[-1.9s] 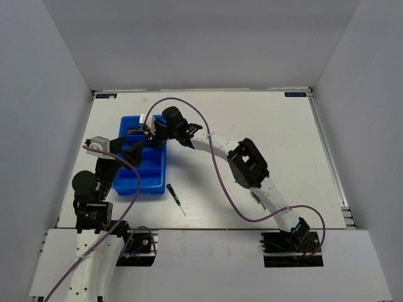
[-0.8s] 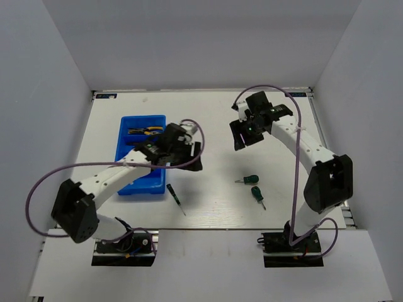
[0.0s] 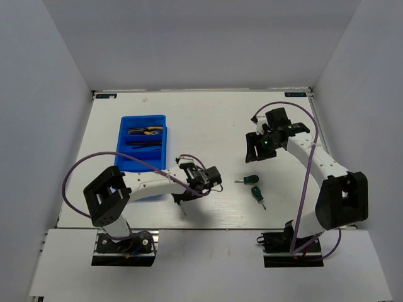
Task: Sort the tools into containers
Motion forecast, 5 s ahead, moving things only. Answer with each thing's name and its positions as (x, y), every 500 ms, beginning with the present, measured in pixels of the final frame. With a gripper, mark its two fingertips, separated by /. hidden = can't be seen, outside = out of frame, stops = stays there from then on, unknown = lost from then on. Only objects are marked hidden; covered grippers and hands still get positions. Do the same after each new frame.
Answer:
thin black-and-green precision screwdriver: (176, 198) (176, 198) (176, 198) (175, 199) hidden (198, 192) (193, 176) (161, 150) hidden hidden (143, 167)
robot's left gripper: (178, 197)/(191, 195) (174, 203)/(182, 199) (168, 202)/(175, 197) (171, 200)/(178, 196) (173, 197)/(176, 195) (190, 192)/(193, 191) (190, 174)/(193, 172) (155, 149)/(157, 147) (138, 158)/(140, 156) (138, 168)/(143, 155) (150, 146)/(155, 142)
robot's right gripper: (246, 161)/(257, 159) (248, 162)/(258, 162) (249, 161)/(258, 161) (249, 161)/(258, 162) (250, 160)/(259, 161) (251, 159)/(260, 161) (251, 159)/(259, 161) (251, 159)/(260, 161) (252, 158)/(260, 160) (252, 158)/(261, 160) (255, 166)/(266, 165)

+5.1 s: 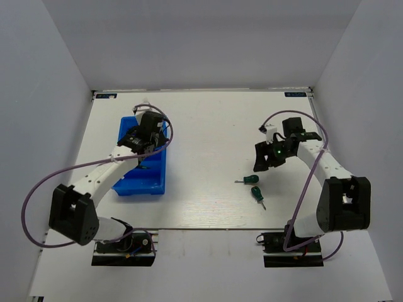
stubby green screwdriver: (248, 180) (248, 180) (248, 180) (239, 168) (218, 147) hidden hidden (144, 182) stops
robot's left gripper: (161, 138)/(161, 138) (165, 140)/(183, 146) (164, 142)/(182, 149) (163, 135)/(181, 144) (174, 121)/(186, 139) (177, 122)/(184, 147) (178, 126)/(185, 151) (178, 131)/(185, 155) (179, 149)/(179, 149) (178, 148)/(191, 160) (170, 147)/(184, 163)
robot's right gripper: (254, 170)/(265, 166) (257, 179)/(256, 168) (255, 185)/(252, 173) (252, 184)/(250, 177) (210, 148)/(208, 141) (155, 165)/(155, 159) (145, 174)/(145, 168) (145, 178)/(145, 171) (168, 133)/(168, 133) (239, 151)/(252, 142) (259, 195)/(270, 187)

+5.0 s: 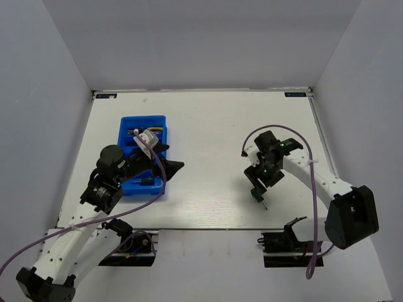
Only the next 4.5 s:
stubby green screwdriver: (258, 197) (259, 197) (261, 198) (242, 184) (189, 150) (152, 152) hidden hidden hidden hidden
robot's left gripper: (170, 146)/(184, 163) (169, 148)/(183, 164) (169, 148)/(183, 164) (170, 147)/(183, 166) (169, 142)/(180, 165) (169, 144)/(180, 166) (168, 147)/(180, 169) (167, 150)/(179, 172) (169, 156)/(169, 156) (167, 144)/(183, 157)
robot's right gripper: (259, 194)/(269, 185) (252, 194)/(262, 188) (256, 198)/(263, 193) (238, 181)/(243, 177) (179, 157)/(180, 153) (146, 155)/(145, 150) (143, 175)/(141, 169) (144, 170)/(142, 160) (180, 123)/(180, 121) (243, 150)/(259, 136)

